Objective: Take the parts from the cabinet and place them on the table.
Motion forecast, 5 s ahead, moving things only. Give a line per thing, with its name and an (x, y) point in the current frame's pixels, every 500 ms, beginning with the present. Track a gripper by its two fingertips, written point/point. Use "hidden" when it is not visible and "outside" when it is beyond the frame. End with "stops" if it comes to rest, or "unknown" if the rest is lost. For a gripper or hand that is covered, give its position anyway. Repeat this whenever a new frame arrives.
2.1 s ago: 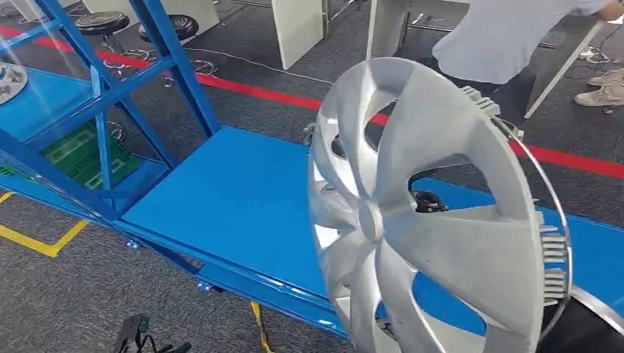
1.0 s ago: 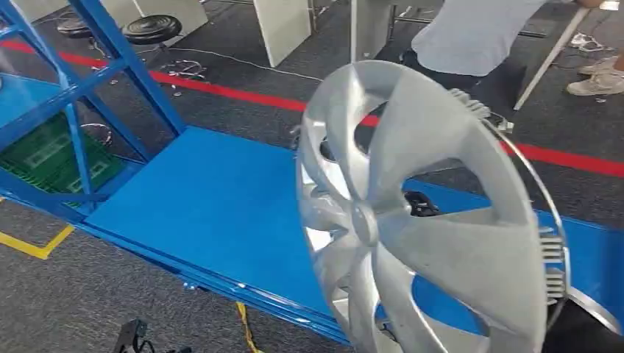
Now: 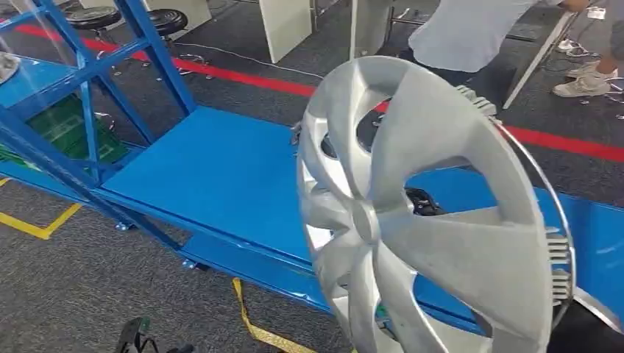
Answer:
right gripper: (294, 127)/(294, 142) (296, 129)/(295, 144) (296, 129)/(295, 144) (302, 129)/(301, 144) (302, 130)/(301, 145) (305, 130)/(303, 145) (307, 130)/(305, 144) (313, 131)/(311, 146) (307, 133)/(305, 147) stops

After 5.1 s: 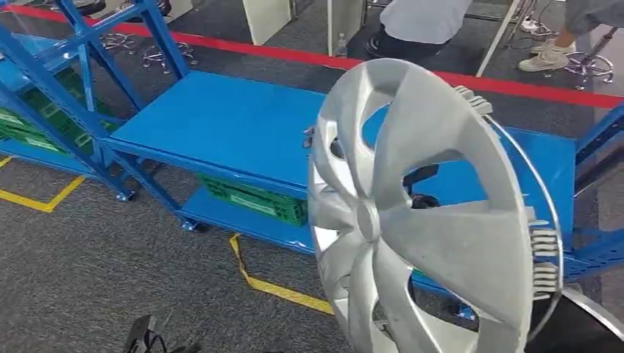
silver hubcap: (423, 218) (425, 219) (426, 219) (428, 220) (431, 220) (433, 220) (443, 222) (441, 223) (439, 224) (430, 222) (443, 225)

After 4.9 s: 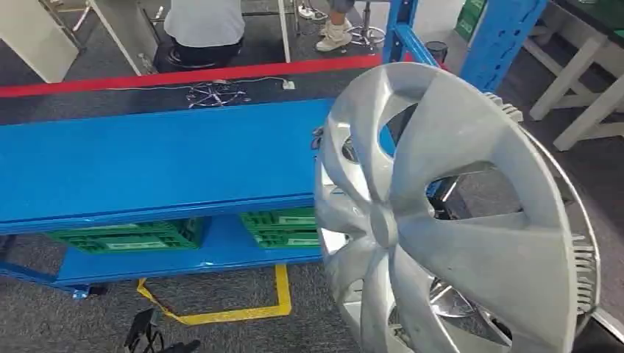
silver hubcap: (448, 225) (428, 223) (421, 220) (417, 221) (412, 221) (429, 223) (397, 219) (387, 216) stops
left gripper: (152, 309)/(199, 342) (146, 316)/(194, 347) (143, 318)/(192, 348) (142, 319)/(191, 349) (140, 320)/(189, 350) (147, 315)/(195, 347) stops
right gripper: (315, 132)/(314, 146) (299, 132)/(298, 147) (296, 132)/(295, 146) (292, 133)/(292, 147) (288, 133)/(288, 148) (305, 133)/(304, 147) (300, 132)/(300, 146) (301, 131)/(300, 145) (298, 131)/(297, 146) (289, 131)/(289, 146) (283, 133)/(284, 148)

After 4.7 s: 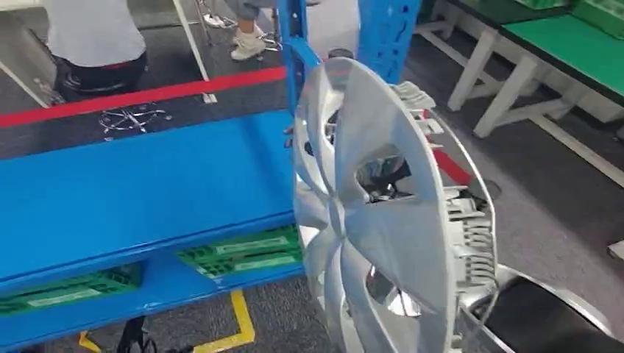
silver hubcap: (383, 216) (395, 219) (383, 218) (390, 220) (396, 224) (378, 221) (388, 221) (379, 221) (386, 220) (381, 220) (388, 221)
right gripper: (286, 131)/(286, 145) (282, 135)/(283, 149) (284, 135)/(284, 148) (285, 137)/(285, 151) (279, 141)/(280, 156) (265, 139)/(266, 153) (280, 138)/(281, 152) (273, 138)/(274, 152) (280, 137)/(281, 151) (275, 139)/(276, 153) (283, 140)/(284, 154)

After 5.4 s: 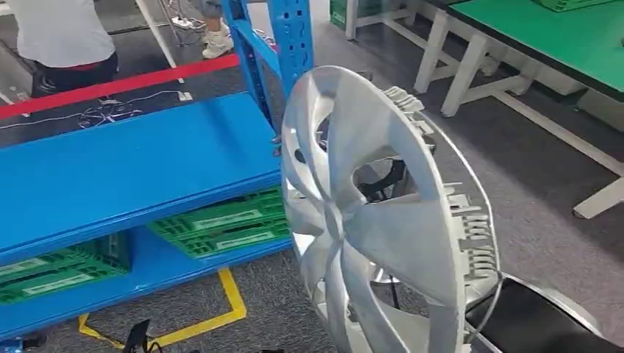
silver hubcap: (380, 221) (389, 222) (388, 222) (384, 222) (388, 221) (399, 223) (400, 223) (400, 222) (390, 221) stops
right gripper: (274, 140)/(275, 154) (283, 140)/(284, 154) (283, 140)/(284, 154) (279, 141)/(280, 154) (284, 140)/(285, 154) (292, 142)/(293, 156) (291, 141)/(292, 155) (290, 139)/(291, 154) (279, 139)/(280, 153) (285, 141)/(286, 154) (285, 138)/(286, 152)

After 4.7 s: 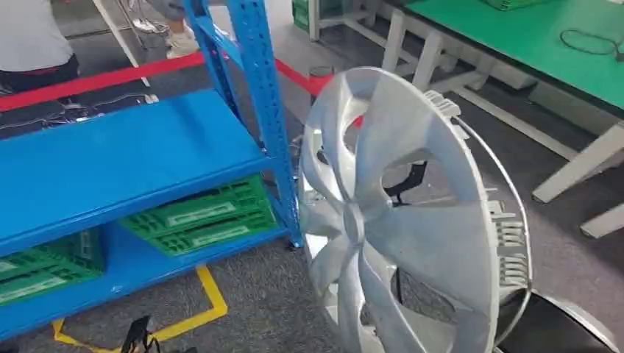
silver hubcap: (405, 223) (393, 221) (392, 221) (387, 219) (385, 219) (382, 219) (383, 219) stops
right gripper: (293, 141)/(294, 155) (285, 138)/(286, 152) (286, 139)/(287, 153) (283, 141)/(284, 154) (280, 141)/(281, 154) (277, 141)/(278, 154) (280, 141)/(280, 154) (283, 141)/(283, 154) (288, 141)/(288, 155) (285, 140)/(285, 154) (294, 139)/(294, 153)

